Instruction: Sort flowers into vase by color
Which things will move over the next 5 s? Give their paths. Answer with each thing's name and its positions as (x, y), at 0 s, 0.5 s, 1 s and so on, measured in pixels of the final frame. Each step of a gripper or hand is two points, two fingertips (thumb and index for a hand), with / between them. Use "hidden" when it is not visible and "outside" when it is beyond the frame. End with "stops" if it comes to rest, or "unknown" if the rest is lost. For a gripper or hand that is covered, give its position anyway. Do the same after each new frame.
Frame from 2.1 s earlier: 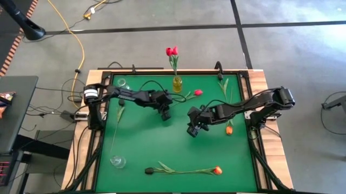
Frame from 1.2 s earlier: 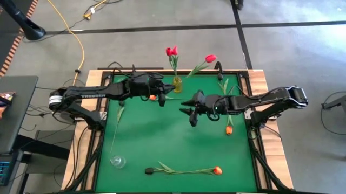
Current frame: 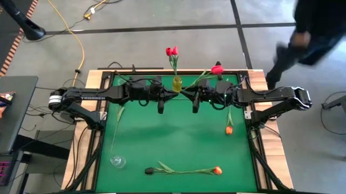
red tulip: (198, 80) (200, 80) (202, 69) (199, 62) (194, 61) (192, 62) (190, 64) (187, 68) (185, 70) (184, 72) (184, 72)
human hand: (293, 43)/(298, 46) (315, 93)/(322, 99) outside outside outside outside outside outside outside outside outside
robot's left gripper: (178, 94)/(178, 94) (177, 92)/(177, 94) (170, 90)/(172, 95) (160, 87)/(163, 91) (153, 83)/(157, 87) (152, 83)/(156, 87) (152, 83)/(156, 87) (152, 83)/(156, 87) (152, 83)/(156, 87) (153, 84)/(157, 88) (156, 89)/(159, 94)
robot's right gripper: (180, 92)/(182, 89) (182, 90)/(182, 90) (191, 71)/(192, 70) (190, 66)/(190, 66) (185, 67)/(185, 67) (185, 67)/(185, 66) (183, 70)/(183, 70) (182, 73)/(183, 72) (182, 71)/(185, 66) (188, 81)/(192, 75) (201, 90)/(205, 84)

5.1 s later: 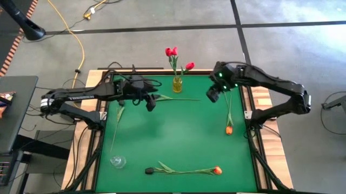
orange tulip: (230, 115) (230, 115) (230, 115) (230, 115) (230, 115) (227, 116) (213, 112) (192, 101) (180, 91) (179, 88) (176, 82)
robot's left gripper: (158, 91)/(160, 96) (161, 93)/(163, 98) (163, 93)/(165, 98) (163, 93)/(165, 98) (163, 94)/(165, 98) (163, 94)/(165, 98) (164, 95)/(166, 100) (172, 101)/(171, 107) (174, 97)/(174, 103) (174, 95)/(174, 99) (174, 96)/(174, 96)
robot's right gripper: (206, 94)/(211, 88) (224, 114)/(229, 108) (234, 119)/(228, 113) (233, 115)/(226, 111) (232, 116)/(227, 113) (230, 113)/(229, 112) (208, 120)/(207, 119) (183, 106)/(182, 106) (176, 94)/(176, 93) (175, 89)/(175, 89) (175, 90)/(175, 88)

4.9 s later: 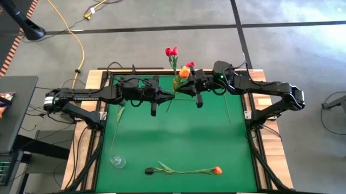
orange tulip: (178, 86) (168, 66) (143, 47) (124, 48) (115, 53) (118, 57) (120, 61) (122, 67) stops
robot's left gripper: (174, 97)/(174, 97) (169, 84)/(169, 84) (144, 61)/(144, 61) (123, 62)/(123, 62) (118, 62)/(118, 62) (121, 68)/(121, 68) (122, 71)/(122, 71) (120, 72)/(123, 74) (119, 76)/(123, 79) (133, 97)/(135, 101) (147, 113)/(147, 118)
robot's right gripper: (175, 90)/(175, 88) (177, 89)/(176, 81) (180, 92)/(179, 84) (180, 93)/(179, 84) (180, 92)/(179, 84) (180, 92)/(179, 84) (180, 92)/(179, 84) (180, 93)/(179, 85) (180, 94)/(180, 86) (184, 103)/(183, 95) (199, 136)/(196, 127)

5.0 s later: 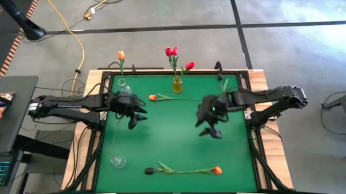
orange tulip: (198, 172) (198, 172) (198, 172) (198, 172) (198, 172) (201, 172) (195, 152) (190, 131) (170, 121) stops
robot's left gripper: (147, 113)/(147, 118) (157, 114)/(156, 120) (158, 115)/(157, 121) (157, 119)/(156, 124) (158, 117)/(157, 123) (157, 122)/(157, 127) (160, 123)/(160, 128) (160, 125)/(161, 127) (158, 131)/(159, 132) stops
robot's right gripper: (199, 136)/(196, 127) (208, 170)/(203, 161) (200, 180)/(197, 170) (198, 178)/(197, 168) (200, 177)/(200, 172) (199, 175)/(198, 173) (197, 151)/(197, 150) (185, 136)/(185, 135) (172, 118)/(172, 117) (170, 116)/(170, 115) (170, 119)/(169, 118)

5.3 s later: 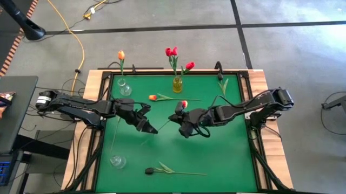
orange tulip: (167, 121) (168, 121) (169, 113) (145, 93) (121, 72) (102, 57) (106, 61) (108, 60) (111, 59) (117, 65) (119, 68)
robot's left gripper: (157, 133)/(157, 133) (157, 133)/(157, 133) (159, 130)/(159, 130) (163, 112)/(163, 112) (144, 87)/(144, 87) (114, 70)/(114, 70) (115, 73)/(115, 73) (114, 71)/(114, 71) (119, 72)/(119, 72) (119, 73)/(121, 74) (122, 79)/(125, 81)
robot's right gripper: (170, 119)/(169, 118) (170, 119)/(169, 118) (167, 119)/(166, 116) (165, 132)/(164, 120) (166, 137)/(166, 125) (165, 133)/(166, 121) (165, 130)/(166, 118) (165, 131)/(166, 120) (165, 131)/(166, 119) (165, 128)/(166, 117) (166, 119)/(168, 109)

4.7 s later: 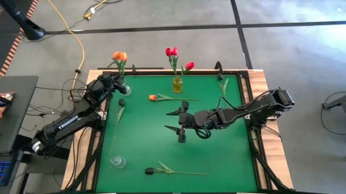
orange tulip: (171, 98) (171, 98) (171, 98) (171, 99) (171, 101) (170, 103) (163, 97) (152, 83) (149, 83) stops
robot's left gripper: (121, 75)/(124, 76) (126, 84)/(129, 86) (132, 91)/(134, 94) (136, 97)/(138, 98) (142, 102)/(144, 104) (144, 102)/(146, 105) (146, 104)/(148, 107) (147, 99)/(148, 101) (146, 91)/(147, 94) (156, 88)/(157, 92) (156, 89)/(158, 93)
robot's right gripper: (165, 126)/(166, 114) (172, 114)/(176, 105) (177, 105)/(181, 98) (180, 104)/(182, 97) (181, 105)/(182, 101) (180, 106)/(180, 106) (173, 103)/(173, 102) (163, 92)/(163, 92) (159, 93)/(159, 93) (159, 95)/(159, 95) (159, 96)/(159, 96)

